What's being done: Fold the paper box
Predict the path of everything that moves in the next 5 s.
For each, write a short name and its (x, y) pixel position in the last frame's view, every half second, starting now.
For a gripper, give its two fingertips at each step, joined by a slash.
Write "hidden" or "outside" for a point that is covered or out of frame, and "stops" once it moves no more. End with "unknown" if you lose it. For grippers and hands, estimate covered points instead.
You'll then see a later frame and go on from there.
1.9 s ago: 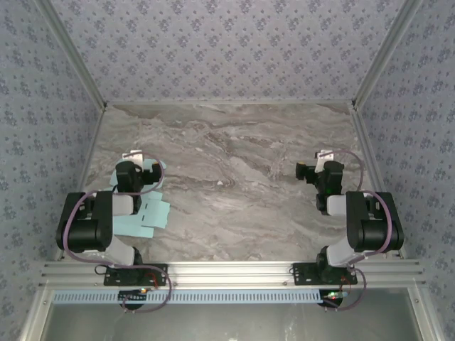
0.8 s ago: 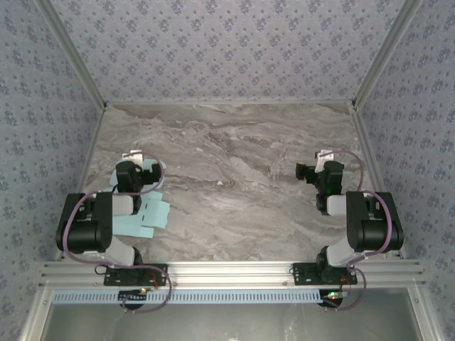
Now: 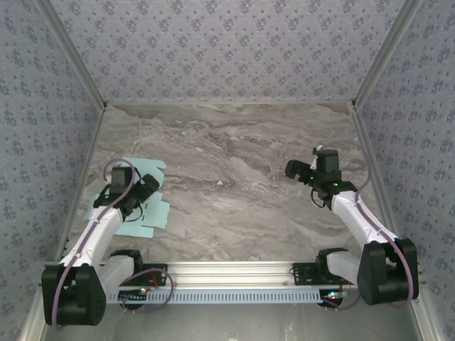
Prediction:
light blue paper box blank: (133, 200) (165, 193) (210, 182) (215, 182) (219, 183) (238, 183) (247, 183) (248, 185) (253, 194) (256, 200) (255, 200)
robot's left gripper: (134, 202)/(152, 184) (178, 206)/(196, 194) (224, 193)/(242, 184) (193, 168)/(211, 157) (153, 185)/(173, 173) (173, 193)/(195, 187) (190, 187)/(212, 188) (197, 175)/(219, 179) (200, 185)/(221, 191) (203, 200)/(225, 207) (203, 198)/(225, 206)
robot's right gripper: (291, 166)/(313, 174) (274, 168)/(296, 174) (275, 174)/(297, 183) (240, 176)/(262, 182) (231, 191)/(254, 191) (264, 192)/(288, 191) (260, 191)/(283, 191) (259, 197)/(281, 203) (273, 194)/(288, 213) (294, 187)/(299, 213) (291, 195)/(297, 220)

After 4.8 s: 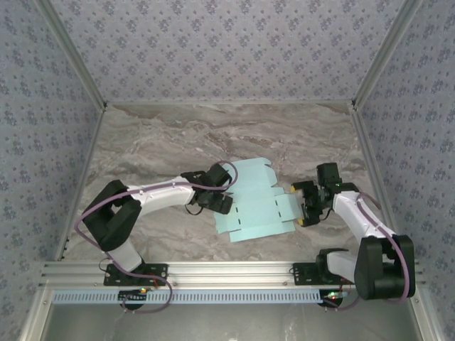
robot's left gripper: (203, 199)/(225, 206) (203, 198)/(225, 206) (203, 198)/(225, 206) (203, 198)/(225, 205) (205, 198)/(227, 205) (206, 198)/(228, 205) (206, 199)/(227, 206) (206, 199)/(228, 206) (206, 193)/(228, 199) (198, 198)/(220, 201) (210, 217)/(227, 219)
robot's right gripper: (292, 193)/(298, 218) (288, 194)/(295, 218) (285, 192)/(293, 215) (282, 188)/(292, 210) (282, 181)/(296, 201) (283, 182)/(298, 199) (281, 184)/(295, 198) (281, 188)/(289, 196) (284, 193)/(285, 194) (282, 190)/(284, 192) (279, 186)/(292, 194)

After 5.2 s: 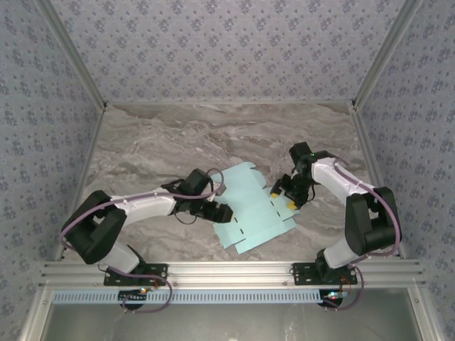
light blue paper box blank: (251, 207) (254, 207) (258, 210) (257, 206) (239, 184) (225, 180) (221, 182) (232, 170) (245, 156) (255, 143) (250, 135)
robot's left gripper: (217, 216)/(231, 218) (227, 220)/(235, 221) (233, 223)/(236, 223) (237, 221)/(237, 221) (232, 188)/(232, 188) (219, 182)/(219, 182) (216, 182)/(216, 182) (215, 177)/(215, 177) (183, 159)/(198, 151) (191, 183)/(209, 197) (189, 182)/(209, 184)
robot's right gripper: (274, 197)/(287, 205) (272, 188)/(283, 198) (273, 198)/(284, 208) (273, 191)/(284, 201) (281, 168)/(300, 176) (257, 199)/(275, 180) (250, 205)/(261, 182) (251, 186)/(255, 180) (270, 165)/(270, 165) (285, 163)/(285, 163) (274, 169)/(275, 169)

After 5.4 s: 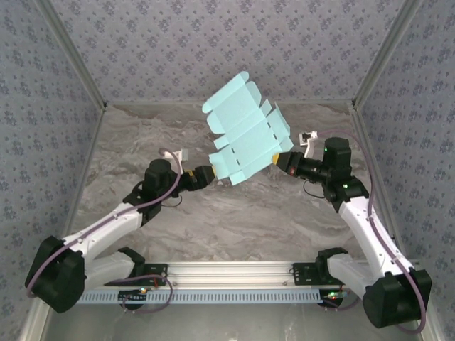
light blue paper box blank: (245, 129) (237, 122) (231, 126) (225, 134) (219, 145) (218, 160) (219, 168) (230, 174) (245, 176) stops
robot's left gripper: (197, 173)/(214, 169) (200, 145)/(208, 141) (203, 139)/(206, 138) (204, 142)/(204, 142) (199, 153)/(199, 153) (198, 168)/(199, 168) (199, 176)/(201, 174) (200, 184)/(204, 180) (197, 184)/(206, 178) (211, 193)/(215, 191) (215, 190)/(215, 190)
robot's right gripper: (273, 158)/(273, 159) (270, 155)/(270, 155) (266, 158)/(266, 158) (264, 159)/(266, 160) (256, 183)/(265, 180) (235, 220)/(238, 204) (228, 209)/(230, 198) (229, 209)/(229, 209) (232, 207)/(232, 206) (232, 203)/(232, 203) (232, 194)/(241, 188)

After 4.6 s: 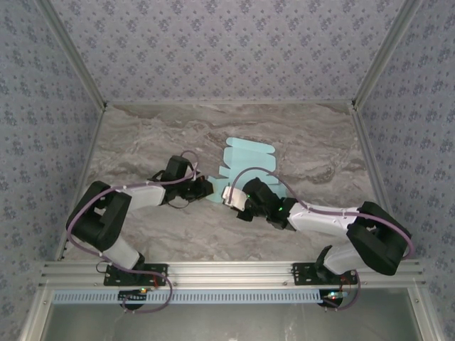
light blue paper box blank: (248, 176) (248, 177) (249, 175) (253, 181) (257, 192) (260, 198) (257, 195) (246, 191) (247, 189) (246, 192) (245, 192)
robot's left gripper: (213, 191)/(214, 191) (215, 190)/(215, 190) (213, 192)/(213, 192) (218, 177)/(218, 177) (217, 178)/(217, 178) (219, 183)/(219, 183) (218, 181)/(219, 182) (199, 167)/(210, 174) (194, 176)/(205, 182) (212, 181)/(212, 181) (212, 179)/(212, 179)
robot's right gripper: (232, 203)/(233, 201) (235, 187)/(245, 182) (259, 162)/(269, 161) (253, 167)/(262, 155) (250, 182)/(249, 163) (242, 185)/(239, 170) (245, 185)/(244, 182) (246, 171)/(247, 170) (249, 172)/(250, 171) (249, 177)/(250, 174) (243, 197)/(245, 180)

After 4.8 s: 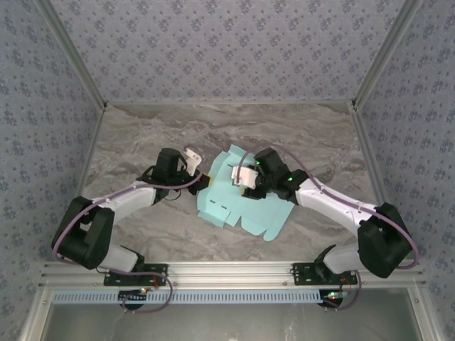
light blue paper box blank: (246, 193) (243, 190) (240, 187) (238, 186) (236, 186) (236, 187) (236, 190) (237, 204) (245, 205) (255, 202) (254, 187)
robot's left gripper: (211, 179)/(211, 179) (209, 179)/(209, 179) (205, 175)/(205, 175) (206, 176)/(206, 176) (204, 176)/(204, 176) (205, 176)/(205, 176) (208, 174)/(208, 174) (216, 181)/(216, 181) (217, 178)/(219, 182) (196, 169)/(214, 181) (206, 173)/(224, 181)
robot's right gripper: (243, 190)/(246, 176) (250, 195)/(254, 176) (236, 225)/(233, 205) (229, 215)/(231, 201) (234, 214)/(236, 200) (232, 213)/(235, 204) (240, 190)/(247, 175) (259, 169)/(267, 154) (252, 168)/(253, 166) (266, 167)/(266, 166) (283, 164)/(284, 163)

